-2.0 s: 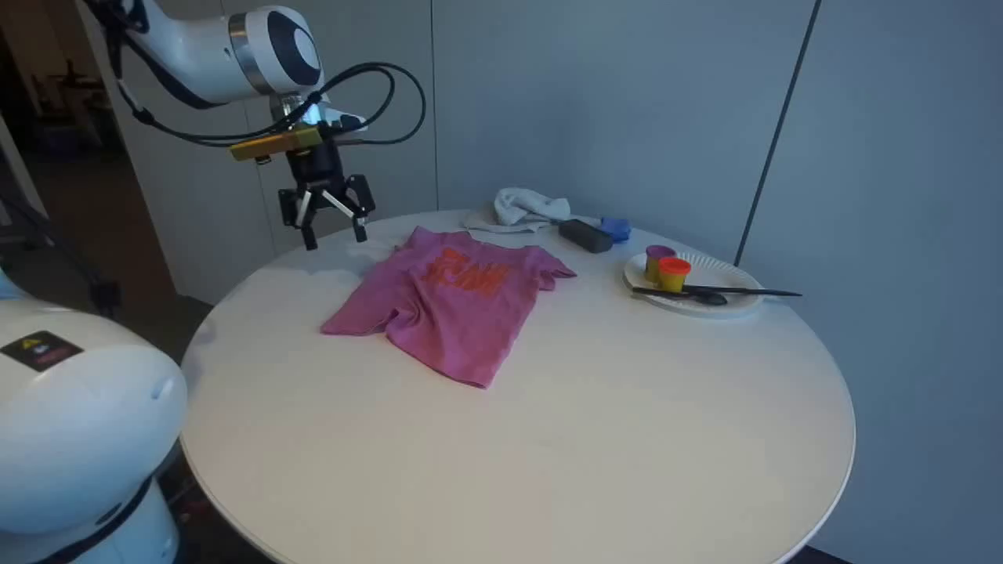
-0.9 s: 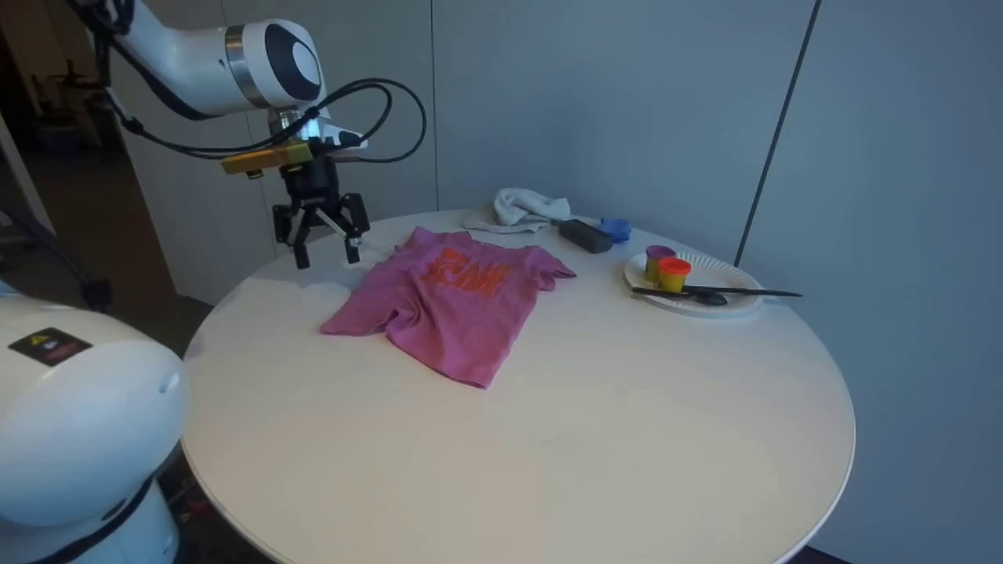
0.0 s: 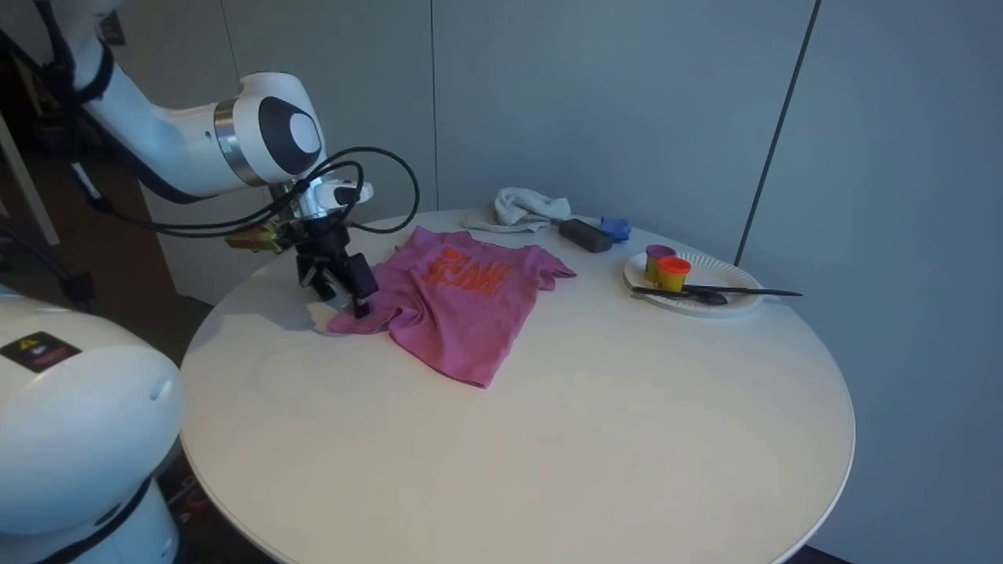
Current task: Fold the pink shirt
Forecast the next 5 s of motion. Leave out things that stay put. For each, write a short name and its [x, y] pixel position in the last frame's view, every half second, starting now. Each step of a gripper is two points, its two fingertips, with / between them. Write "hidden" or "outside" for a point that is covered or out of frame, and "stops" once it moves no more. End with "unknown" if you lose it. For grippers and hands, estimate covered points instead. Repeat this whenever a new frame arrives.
pink shirt: [454, 299] [454, 298] [445, 289] [445, 288] [447, 287] [463, 297] [484, 311] [497, 310] [502, 304] stops
gripper: [366, 320]/[333, 314] [376, 299]/[351, 287] [357, 278]/[350, 274] [353, 277]/[350, 276] [363, 274]/[360, 274] [348, 244]/[345, 245] [441, 251]/[439, 253] [529, 207]/[526, 211] [505, 233]/[502, 235] [521, 252]/[518, 254] [535, 240]/[525, 248]

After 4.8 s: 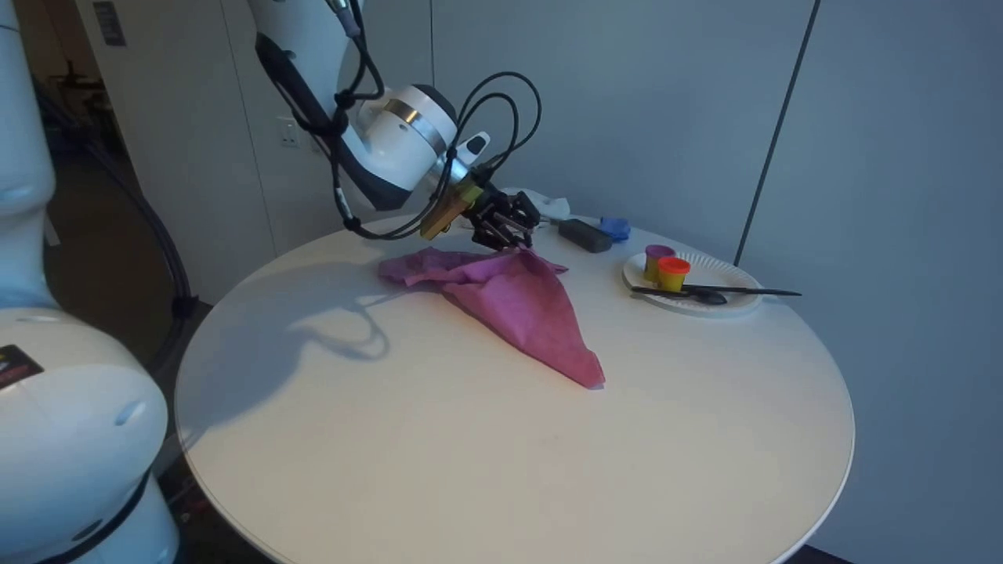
pink shirt: [509, 301] [491, 299] [475, 298] [475, 298] [475, 298] [474, 298] [469, 296] [461, 293] [464, 291] [496, 300] [512, 306]
gripper: [533, 247]/[530, 249] [507, 249]/[484, 258] [441, 238]/[403, 252] [361, 238]/[316, 245] [372, 266]/[325, 272] [379, 274]/[334, 278] [379, 272]/[356, 274] [373, 264]/[368, 265] [405, 247]/[400, 248] [478, 262]/[474, 264] [549, 257]/[540, 263]

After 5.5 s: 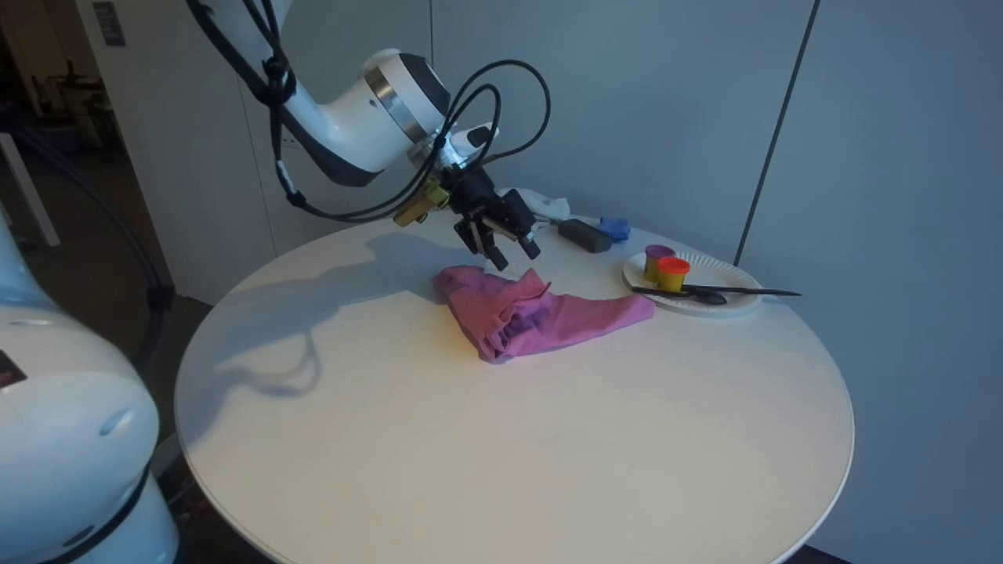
pink shirt: [530, 313] [530, 313] [529, 313] [524, 309] [508, 298] [491, 286] [499, 290] [522, 304] [534, 310] [540, 303] [541, 297]
gripper: [536, 256]/[507, 267] [474, 245]/[439, 251] [468, 282]/[433, 285] [464, 285]/[444, 286] [434, 251]/[431, 252] [432, 230]/[429, 230] [470, 232]/[467, 234] [503, 246]/[501, 249] [534, 269]/[531, 271] [537, 270]/[534, 272] [526, 271]/[512, 277]

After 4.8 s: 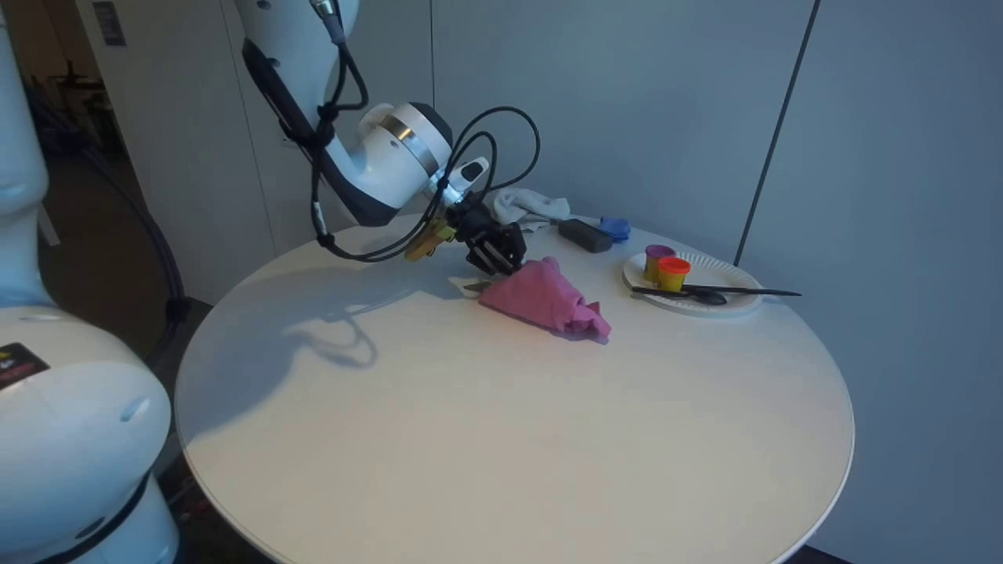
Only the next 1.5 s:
gripper: [529, 276]/[522, 280] [504, 248]/[480, 255] [425, 234]/[400, 241] [384, 274]/[378, 276]

